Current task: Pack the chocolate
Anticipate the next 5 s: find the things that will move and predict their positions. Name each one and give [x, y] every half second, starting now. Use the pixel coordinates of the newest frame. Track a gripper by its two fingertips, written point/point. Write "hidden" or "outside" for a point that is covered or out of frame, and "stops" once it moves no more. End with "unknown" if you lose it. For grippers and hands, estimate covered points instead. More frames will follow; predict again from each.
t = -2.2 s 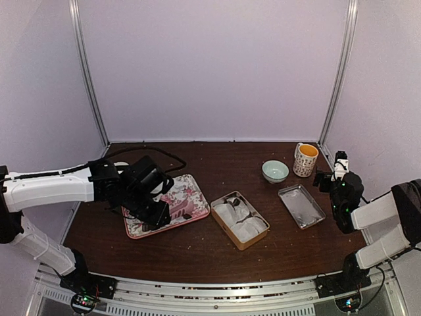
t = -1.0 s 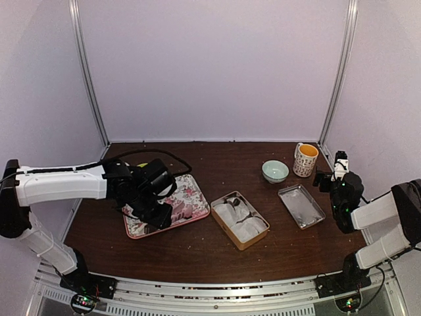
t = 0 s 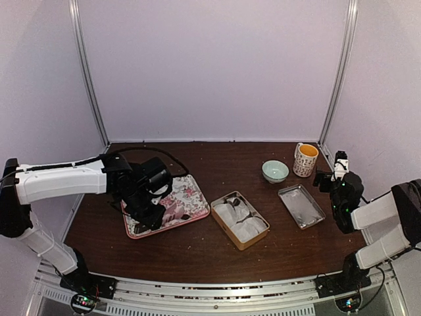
pink tongs: [166, 216] [165, 212] [169, 212] [170, 213] [169, 213] [167, 216] [164, 218] [164, 214] [178, 200] [206, 202] [209, 205]
dark oval chocolate: [186, 217] [186, 217] [186, 217] [184, 217] [181, 218] [178, 218] [177, 219] hidden hidden hidden hidden
robot's left gripper: [151, 221]/[159, 225] [152, 214]/[160, 219] [156, 215]/[164, 220] [159, 216]/[167, 221] [157, 217]/[165, 222] [153, 216]/[162, 221] [151, 220]/[160, 225] [150, 218]/[156, 221] [166, 203]/[172, 205] [196, 207]/[201, 210] [197, 211]/[204, 214]

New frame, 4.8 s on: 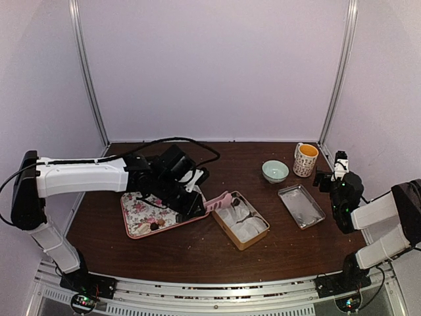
pink tongs: [209, 206] [208, 204] [178, 206] [151, 219] [146, 224] [148, 224] [149, 223] [151, 214] [154, 218] stops
robot's left gripper: [198, 211]/[204, 214] [196, 210]/[204, 213] [166, 207]/[175, 210] [137, 226]/[146, 230] [131, 228]/[140, 231] [136, 229]/[145, 232] [137, 229]/[143, 231] [139, 218]/[147, 221] [141, 221]/[151, 224] [144, 223]/[152, 226] [143, 224]/[150, 227]

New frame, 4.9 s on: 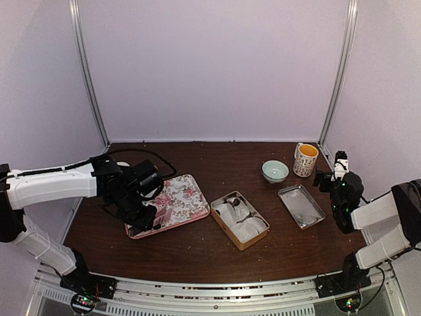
pink tongs: [155, 219] [154, 217] [154, 219] [156, 218] [157, 217] [157, 212] [159, 207] [170, 204] [179, 202] stops
robot's left gripper: [143, 224]/[151, 227] [143, 222]/[150, 224] [141, 221]/[151, 225] [143, 222]/[152, 225] [147, 224]/[152, 226] [147, 217]/[151, 218] [153, 212]/[157, 213] [164, 210]/[168, 211] [172, 210]/[178, 210] stops

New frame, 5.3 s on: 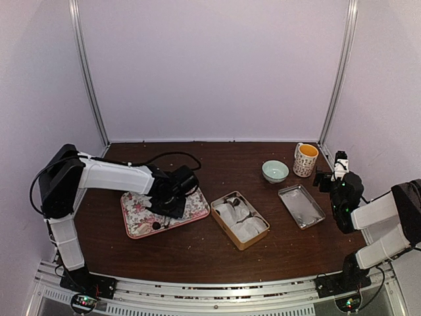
pink tongs: [178, 201] [173, 192] [176, 192] [179, 193] [180, 193] [178, 192] [180, 189] [208, 197] [217, 211] [225, 227] [226, 233]
robot's left gripper: [168, 211]/[174, 212] [164, 202]/[172, 204] [167, 202]/[175, 203] [172, 203]/[180, 205] [171, 203]/[179, 205] [171, 202]/[177, 204] [169, 198]/[174, 199] [198, 210]/[201, 212] [202, 222]/[206, 224] [211, 237]/[214, 240] [210, 241]/[214, 244]

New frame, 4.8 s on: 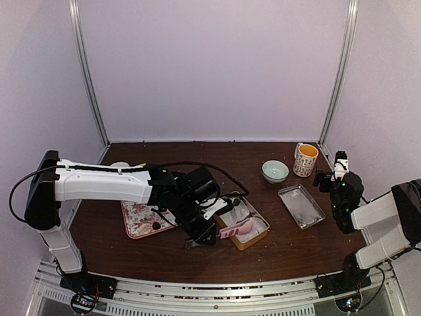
pink tongs: [226, 232] [226, 234] [197, 226] [167, 219] [139, 217] [132, 225] [132, 230] [136, 214] [172, 190] [227, 202] [242, 214]
robot's left gripper: [210, 241]/[214, 244] [208, 240]/[213, 245] [200, 226]/[206, 231] [151, 226]/[158, 230] [121, 227]/[130, 230] [114, 232]/[124, 235] [117, 237]/[125, 240] [121, 234]/[126, 236] [162, 203]/[166, 205] [230, 217]/[234, 218] [230, 229]/[234, 230]

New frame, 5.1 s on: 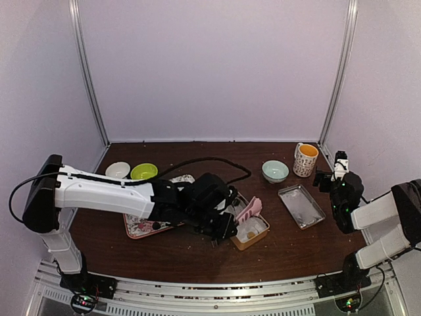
pink tongs: [241, 217] [237, 222] [233, 226] [237, 222] [240, 222] [245, 226] [248, 228] [245, 227] [215, 210] [160, 204] [157, 199]
robot's left gripper: [232, 231]/[235, 232] [226, 239]/[230, 240] [225, 242]/[229, 241] [229, 237]/[234, 236] [238, 235]/[242, 234] [242, 240]/[247, 238] [246, 241]/[252, 238] [243, 241]/[251, 238] [212, 218]/[219, 215] [153, 219]/[159, 219] [151, 211]/[157, 212]

